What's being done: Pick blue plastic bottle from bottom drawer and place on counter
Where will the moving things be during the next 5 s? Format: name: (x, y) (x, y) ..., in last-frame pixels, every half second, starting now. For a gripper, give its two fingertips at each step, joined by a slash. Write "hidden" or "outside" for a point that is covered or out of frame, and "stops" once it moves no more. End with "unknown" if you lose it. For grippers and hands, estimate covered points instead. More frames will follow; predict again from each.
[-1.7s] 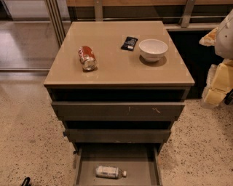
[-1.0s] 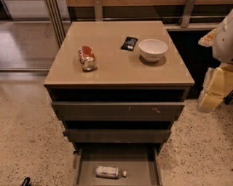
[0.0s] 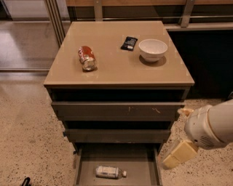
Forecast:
robot gripper: (178, 111)/(163, 167) (168, 116)/(151, 165) (157, 122)/(139, 162) (148, 127)/(130, 163) (139, 131)/(120, 163) (134, 136)/(114, 164) (133, 142)/(113, 168) (131, 149)/(112, 172) (127, 154)/(109, 177) (124, 157)/(107, 180) (122, 159)/(106, 181)

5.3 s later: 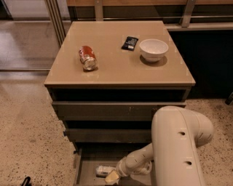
clear plastic bottle with blue and white label: (110, 172) (110, 172) (110, 172) (110, 172) (110, 172) (110, 171) (109, 170) (108, 170) (106, 170) (107, 173) (108, 176)
robot gripper: (121, 160)/(105, 181) (118, 161)/(103, 181) (118, 162)/(104, 182) (117, 164)/(103, 182) (116, 166)/(105, 181) (116, 167)/(107, 178) (115, 169)/(109, 176) (115, 168)/(108, 176) (115, 167)/(106, 177) (117, 169)/(107, 182) (119, 173)/(111, 185)

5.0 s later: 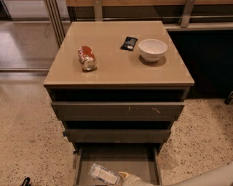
clear plastic bottle with blue and white label: (108, 176) (109, 175) (113, 172) (121, 160) (129, 152) (130, 148) (130, 135) (129, 120) (126, 104) (129, 84) (130, 77)
robot gripper: (119, 173)/(111, 185) (120, 172)/(112, 185) (123, 168)/(115, 184) (132, 156)/(122, 172) (141, 149)/(130, 165) (142, 144)/(130, 160) (143, 131)/(131, 146) (143, 116)/(130, 133) (141, 98)/(127, 117) (146, 79)/(130, 99) (148, 72)/(131, 93)

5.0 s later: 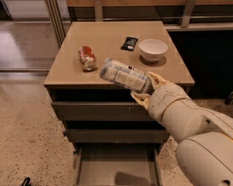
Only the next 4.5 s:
clear plastic bottle with blue and white label: (130, 77) (131, 78) (137, 73) (146, 73) (152, 72) (144, 62) (132, 57) stops
robot gripper: (148, 72)/(131, 93) (149, 74)/(132, 93) (154, 69)/(137, 89) (162, 69)/(147, 88) (168, 65)/(155, 85) (159, 55)/(148, 74) (147, 50)/(137, 68) (144, 51)/(134, 70) (143, 51)/(133, 69) (144, 49)/(133, 68)

